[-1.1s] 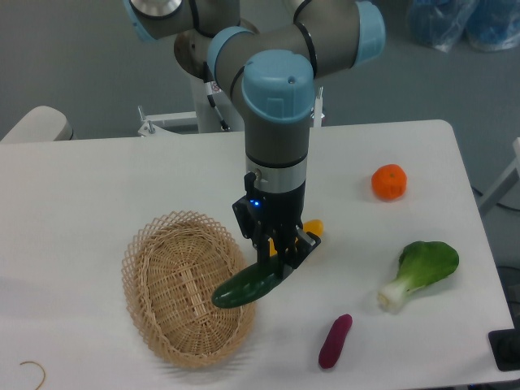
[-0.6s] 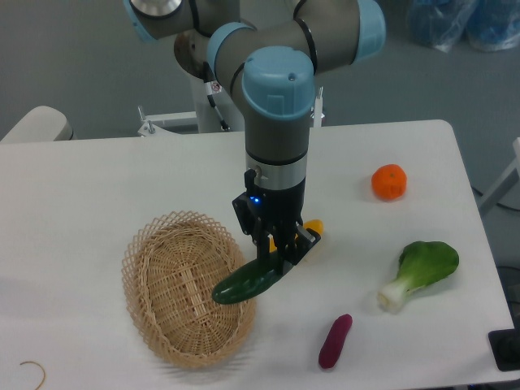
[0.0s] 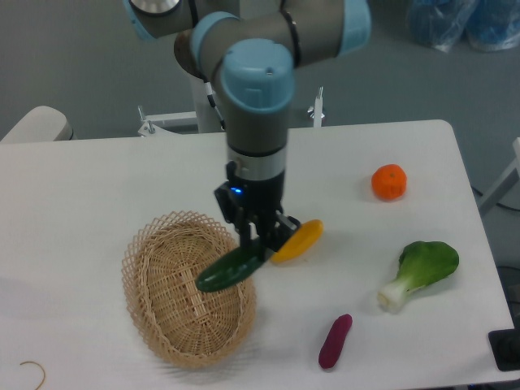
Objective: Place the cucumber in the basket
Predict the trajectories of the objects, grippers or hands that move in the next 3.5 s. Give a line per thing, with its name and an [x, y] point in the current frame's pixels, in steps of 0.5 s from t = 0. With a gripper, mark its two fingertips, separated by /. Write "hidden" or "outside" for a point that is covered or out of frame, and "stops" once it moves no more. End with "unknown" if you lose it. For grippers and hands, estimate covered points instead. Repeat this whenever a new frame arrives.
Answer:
green cucumber: [232, 268] [207, 275] [188, 282] [184, 290] stops
gripper: [265, 255]/[253, 247] [214, 251]/[200, 248] [207, 261]/[194, 259] [199, 271]/[187, 268] [216, 273]/[174, 266] [226, 289]/[180, 283] [321, 257]/[274, 241] [378, 221]/[336, 193]

